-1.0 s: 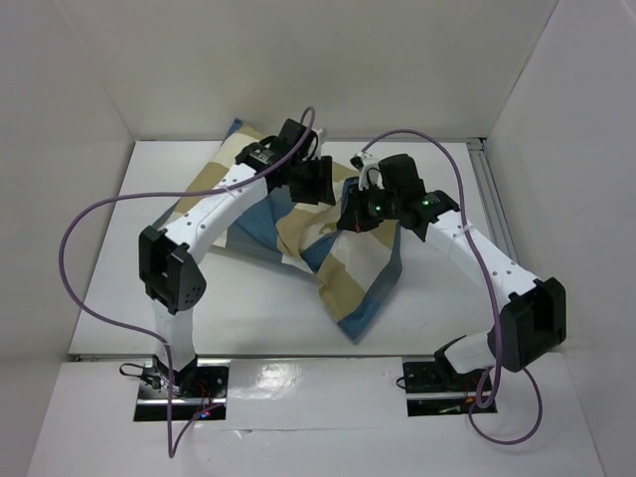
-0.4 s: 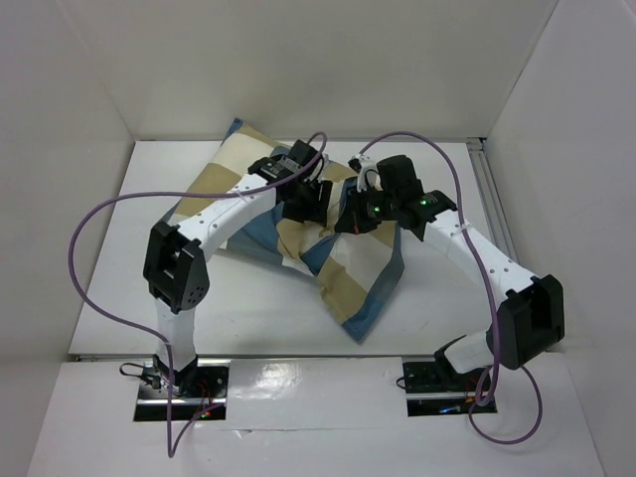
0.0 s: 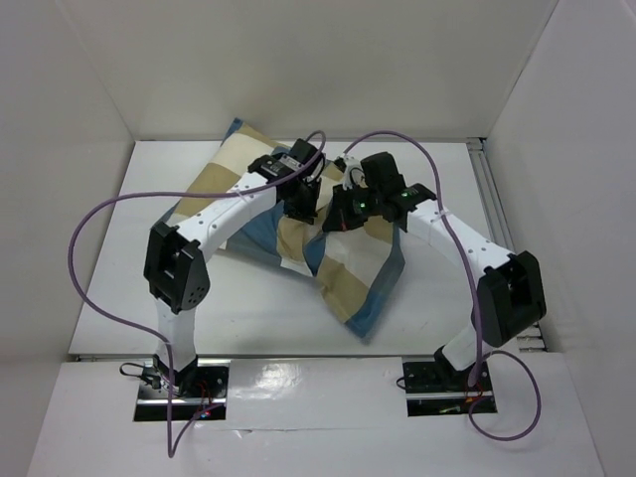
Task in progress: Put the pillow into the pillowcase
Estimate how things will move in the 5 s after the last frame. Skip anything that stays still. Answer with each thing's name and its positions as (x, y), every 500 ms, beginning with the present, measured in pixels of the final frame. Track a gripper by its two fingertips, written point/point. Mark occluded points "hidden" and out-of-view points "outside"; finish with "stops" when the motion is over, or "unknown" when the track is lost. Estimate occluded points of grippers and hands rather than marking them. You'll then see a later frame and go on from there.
checked pillowcase with pillow: (287, 224) (286, 217) (312, 213) (318, 213) (319, 213) (318, 211) (316, 210) (316, 211) (316, 212) (315, 211) (318, 194)
robot's left gripper: (311, 221)/(311, 221) (309, 197)/(309, 197) (326, 202)/(350, 202) (204, 288)/(231, 269) (220, 292)/(235, 276) (204, 248)/(204, 248) (202, 246)/(202, 246) (195, 228)/(195, 228) (197, 228)/(197, 228) (198, 230)/(198, 230) (197, 225)/(197, 225)
robot's right gripper: (324, 228)/(324, 228) (334, 209)/(360, 209) (380, 240)/(408, 252) (378, 251)/(402, 268) (398, 252)/(416, 275) (417, 261)/(427, 290) (419, 263)/(420, 275) (442, 242)/(442, 242) (430, 260)/(437, 285) (419, 255)/(424, 272) (433, 251)/(433, 251)

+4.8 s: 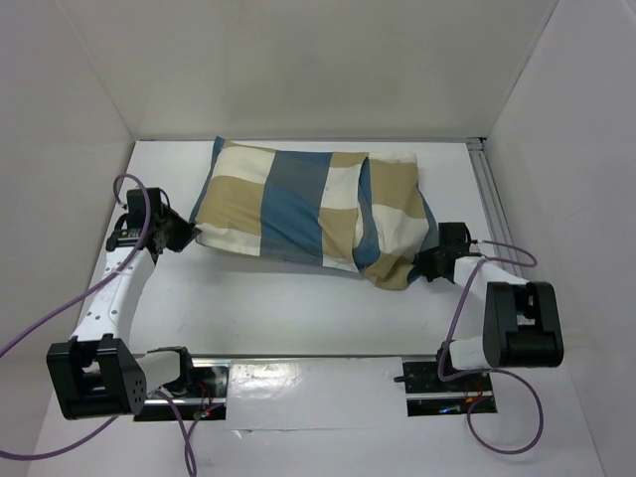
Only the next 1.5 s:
checked pillowcase with pillow: (313, 210) (326, 171) (321, 194) (309, 212)
robot's left gripper: (198, 231)/(198, 231) (166, 170)/(166, 170) (140, 147)/(140, 147) (170, 142)/(184, 121)
robot's right gripper: (415, 264)/(415, 264) (487, 169)/(487, 169) (504, 153)/(504, 153) (446, 150)/(461, 175)

